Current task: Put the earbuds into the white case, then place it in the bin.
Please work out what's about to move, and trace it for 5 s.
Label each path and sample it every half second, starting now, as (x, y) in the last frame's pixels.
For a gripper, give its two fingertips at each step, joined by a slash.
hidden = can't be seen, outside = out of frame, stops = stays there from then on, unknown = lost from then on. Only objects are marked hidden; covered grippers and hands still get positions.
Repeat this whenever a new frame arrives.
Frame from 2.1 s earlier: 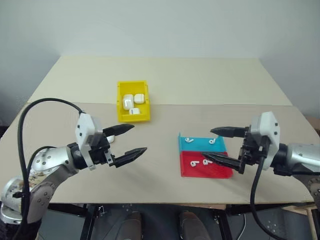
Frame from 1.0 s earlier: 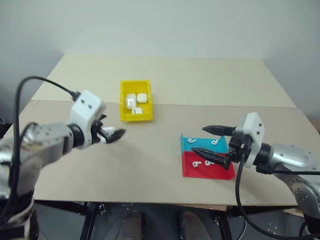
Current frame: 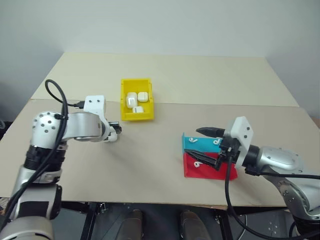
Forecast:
white earbud charging case: (109, 135) (109, 135) (109, 135) (109, 135) (109, 135) (109, 135) (112, 134) (102, 101) (140, 93) (143, 137) (134, 156)
left gripper: (99, 130)/(121, 130) (101, 130)/(124, 130) (101, 132)/(123, 132) (102, 134)/(123, 135) (102, 135)/(124, 136) (102, 134)/(124, 133) (103, 134)/(121, 134) (94, 105)/(112, 104) (134, 91)/(151, 101) (144, 130)/(146, 148) (137, 148)/(134, 168)

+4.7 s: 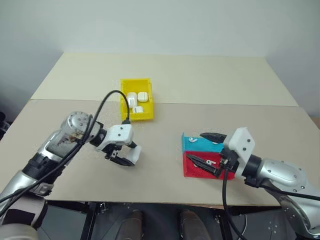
white earbud charging case: (134, 155) (135, 156) (135, 157) (137, 157) (137, 157) (136, 157) (135, 157) (134, 157) (139, 158) stops
left gripper: (138, 148)/(134, 165) (136, 148)/(134, 170) (132, 147)/(128, 169) (133, 146)/(128, 168) (137, 148)/(132, 165) (137, 149)/(132, 165) (134, 148)/(130, 166) (132, 148)/(127, 166) (134, 151)/(130, 163) (126, 140)/(122, 158) (126, 158)/(123, 164)
right gripper: (199, 134)/(186, 155) (197, 135)/(183, 156) (196, 135)/(182, 156) (195, 136)/(182, 157) (196, 138)/(182, 158) (197, 139)/(182, 159) (195, 141)/(181, 161) (194, 140)/(180, 160) (194, 139)/(180, 159) (193, 143)/(179, 163) (193, 144)/(179, 164)

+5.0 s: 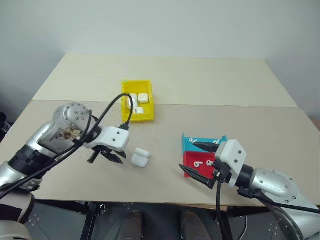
white earbud charging case: (141, 158) (143, 157) (145, 155) (145, 155) (145, 155) (145, 155) (145, 155) (145, 155) (145, 142) (148, 125) (171, 121)
left gripper: (126, 158)/(123, 164) (133, 156)/(131, 160) (140, 155)/(138, 157) (132, 150)/(131, 156) (139, 142)/(135, 160) (142, 145)/(137, 166) (143, 147)/(140, 166) (144, 149)/(143, 166) (143, 135)/(145, 152) (146, 119)/(152, 136) (167, 115)/(179, 134)
right gripper: (193, 144)/(179, 164) (194, 144)/(180, 164) (195, 144)/(181, 164) (194, 145)/(181, 165) (192, 145)/(179, 166) (192, 145)/(178, 166) (192, 145)/(178, 166) (193, 147)/(179, 169) (198, 147)/(185, 169) (207, 144)/(194, 167) (219, 140)/(214, 161)

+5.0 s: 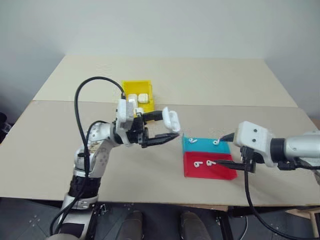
white earbud charging case: (171, 121) (167, 131) (168, 133) (167, 134) (167, 136) (167, 137) (167, 138) (168, 135) (173, 125) (180, 119) (182, 119)
white earbud: (210, 163) (210, 163) (210, 163) (210, 164) (210, 164) (210, 164) (210, 164) (208, 150) (205, 113) (190, 103) (184, 106)
left gripper: (167, 115)/(179, 134) (165, 123)/(176, 146) (165, 125)/(177, 148) (164, 126)/(176, 149) (164, 128)/(175, 151) (164, 128)/(176, 151) (164, 129)/(176, 152) (165, 127)/(176, 150) (169, 118)/(181, 141) (177, 113)/(188, 134) (178, 113)/(189, 135)
right gripper: (219, 140)/(214, 161) (211, 154)/(205, 172) (213, 157)/(209, 172) (212, 158)/(208, 173) (212, 159)/(208, 174) (211, 160)/(208, 173) (211, 162)/(208, 170) (208, 149)/(206, 153) (205, 111)/(201, 115) (191, 100)/(185, 105) (185, 102)/(179, 108)

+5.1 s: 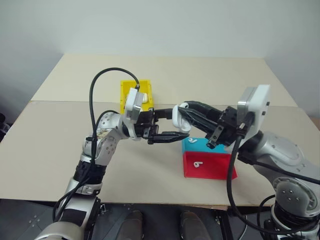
white earbud charging case: (182, 119) (182, 121) (182, 119) (179, 121) (179, 124) (178, 127) (178, 128) (175, 126) (164, 124) (156, 123) (152, 125)
white earbud: (183, 106) (183, 109) (185, 107) (182, 109) (181, 113) (181, 117) (182, 122) (178, 121) (168, 119) (158, 118) (155, 120)
left gripper: (178, 113)/(190, 135) (178, 115)/(190, 137) (178, 113)/(190, 136) (176, 115)/(186, 138) (175, 117)/(184, 141) (174, 120)/(183, 145) (174, 120)/(183, 145) (172, 120)/(181, 141) (161, 118)/(172, 139) (152, 118)/(164, 137) (149, 120)/(161, 139)
right gripper: (184, 103)/(178, 108) (197, 95)/(179, 115) (200, 98)/(183, 118) (206, 97)/(193, 115) (195, 103)/(188, 114) (184, 109)/(183, 113) (182, 110)/(181, 113) (199, 102)/(198, 104) (197, 119)/(197, 128) (189, 129)/(193, 139) (187, 134)/(192, 143)

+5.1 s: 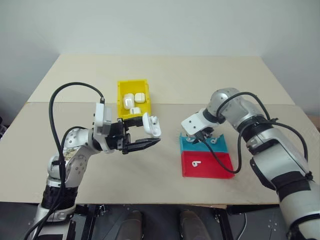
white earbud charging case: (151, 125) (151, 125) (153, 124) (163, 121) (172, 117) (180, 114) (179, 117) (178, 120) (186, 130) (171, 106) (138, 82)
white earbud: (154, 120) (154, 120) (156, 119) (166, 115) (176, 112) (183, 109) (182, 112) (181, 115) hidden hidden hidden
white earbud: (190, 140) (190, 140) (190, 137) (193, 123) (195, 108) (190, 107) (186, 115) (183, 124) (189, 134) hidden hidden
left gripper: (149, 120)/(161, 140) (147, 120)/(160, 139) (149, 119)/(162, 138) (159, 116)/(171, 135) (169, 113)/(181, 132) (176, 110)/(189, 129) (176, 113)/(187, 132) (175, 116)/(186, 134) (181, 123)/(192, 141) (165, 100)/(179, 114) (130, 83)/(147, 84)
right gripper: (187, 135)/(193, 143) (187, 136)/(190, 144) (190, 135)/(190, 139) (192, 120)/(191, 125) (195, 106)/(192, 111) (191, 105)/(186, 110) (192, 113)/(189, 120) (193, 121)/(191, 130) (174, 123)/(173, 127) (186, 112)/(185, 114) (180, 110)/(179, 112)

